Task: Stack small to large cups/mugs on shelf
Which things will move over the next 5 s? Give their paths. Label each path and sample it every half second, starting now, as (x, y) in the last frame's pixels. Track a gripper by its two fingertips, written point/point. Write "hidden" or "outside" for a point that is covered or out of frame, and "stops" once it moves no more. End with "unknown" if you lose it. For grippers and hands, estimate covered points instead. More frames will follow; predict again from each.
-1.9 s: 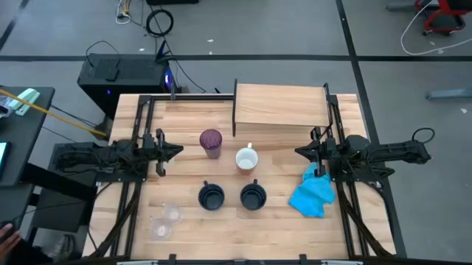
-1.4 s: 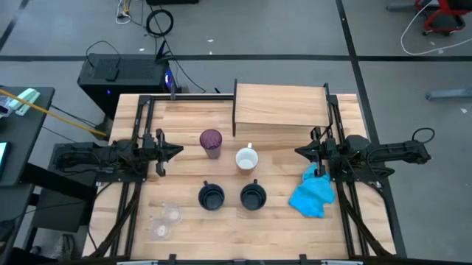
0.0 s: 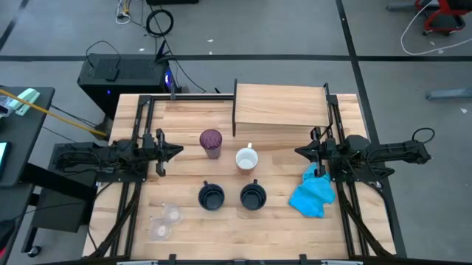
robot's left gripper: (184, 147)/(184, 149) (184, 147)/(184, 149) (183, 145)/(183, 146) (182, 144)/(182, 144) (185, 144)/(185, 144) (189, 138)/(189, 139) (193, 132)/(195, 136) (199, 128)/(202, 132) (201, 128)/(205, 133) (201, 129)/(206, 134) (204, 132)/(208, 137)
robot's right gripper: (295, 150)/(295, 150) (295, 150)/(295, 150) (295, 149)/(295, 148) (297, 146)/(297, 145) (298, 139)/(298, 138) (298, 139)/(298, 138) (294, 141)/(294, 140) (293, 142)/(293, 141) stops

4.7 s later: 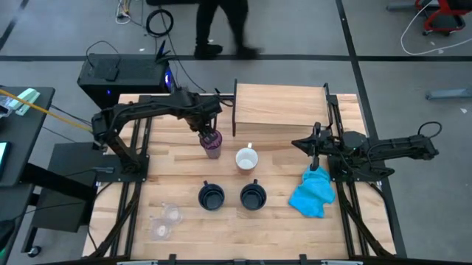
purple plastic tumbler: (211, 144) (211, 144) (211, 144) (212, 144) (212, 143) (214, 140) (222, 135) (230, 129) (238, 124) (246, 121) (248, 120)
robot's left gripper: (202, 130)/(207, 136) (205, 132)/(210, 138) (206, 135)/(211, 140) (208, 137)/(210, 139) (209, 139)/(209, 139) (212, 134)/(212, 134) (219, 125)/(219, 126) (232, 123)/(232, 123) (237, 117)/(237, 118) (246, 113)/(246, 113) (246, 113)/(247, 113)
robot's right gripper: (291, 142)/(291, 142) (289, 143)/(289, 142) (289, 143)/(289, 143) (289, 143)/(289, 143) (289, 143)/(289, 143) (289, 143)/(289, 142) (289, 143)/(289, 142) (283, 132)/(283, 131) (270, 129)/(274, 120) (263, 139)/(268, 119) (254, 136)/(258, 116)

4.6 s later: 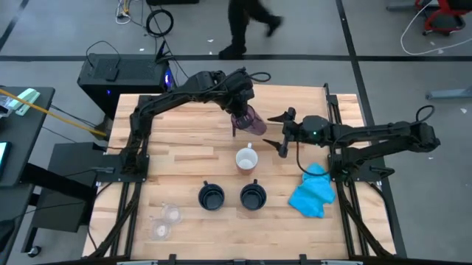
purple plastic tumbler: (248, 120) (248, 120) (249, 121) (250, 120) (250, 119) (251, 118) (253, 115) (254, 112) (256, 106) stops
robot's left gripper: (246, 113)/(246, 113) (247, 113)/(247, 113) (248, 114)/(248, 115) (248, 115)/(248, 115) (247, 112)/(250, 118) (244, 108)/(249, 119) (239, 101)/(244, 113) (234, 112)/(237, 123) (222, 120)/(225, 129) (226, 128)/(228, 135) (227, 126)/(229, 132)
robot's right gripper: (262, 138)/(267, 119) (252, 135)/(255, 115) (248, 136)/(251, 116) (247, 133)/(250, 115) (248, 131)/(252, 113) (250, 130)/(253, 112) (251, 129)/(255, 111) (254, 125)/(259, 108) (254, 119)/(259, 102) (252, 116)/(256, 99) (250, 116)/(256, 100)

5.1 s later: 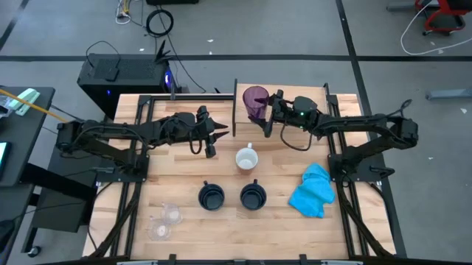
purple plastic tumbler: (255, 103) (249, 105) (249, 102) (248, 102) stops
robot's left gripper: (228, 127)/(229, 132) (224, 126)/(225, 129) (217, 123)/(218, 125) stops
robot's right gripper: (248, 116)/(254, 100) (241, 116)/(248, 101) (240, 113)/(247, 98) (239, 113)/(246, 98) (239, 111)/(246, 96) (237, 111)/(244, 96) (237, 113)/(243, 98) (237, 113)/(245, 97) (235, 112)/(242, 96) stops

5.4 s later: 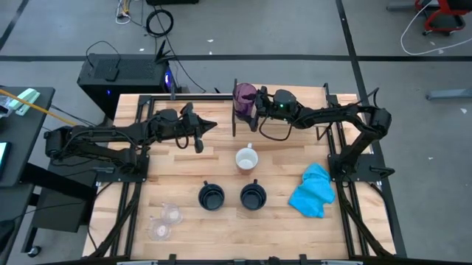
robot's right gripper: (235, 114)/(241, 97) (241, 115)/(246, 97) (246, 116)/(251, 99) (253, 126)/(256, 108) (252, 143)/(253, 125) (251, 161)/(251, 142) (247, 175)/(245, 158) (248, 173)/(246, 160) (250, 171)/(248, 162) (250, 171)/(249, 165) (250, 169)/(250, 168)

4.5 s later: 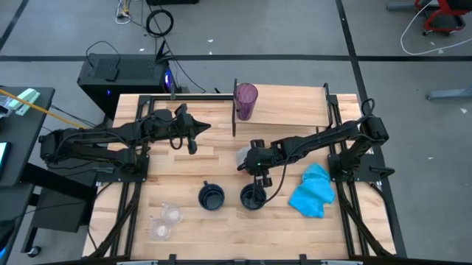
orange mug with white interior: (247, 160) (249, 159) (255, 156) (260, 151) (265, 136) (269, 118) (271, 110) stops
robot's right gripper: (250, 171)/(249, 165) (250, 169)/(250, 168) (256, 166)/(256, 165) (262, 159)/(262, 158) (267, 146)/(267, 145) (270, 127)/(270, 126) (272, 119)/(272, 118) (272, 117)/(272, 115) (272, 117)/(272, 113) (272, 117)/(272, 111) (273, 114)/(274, 103)

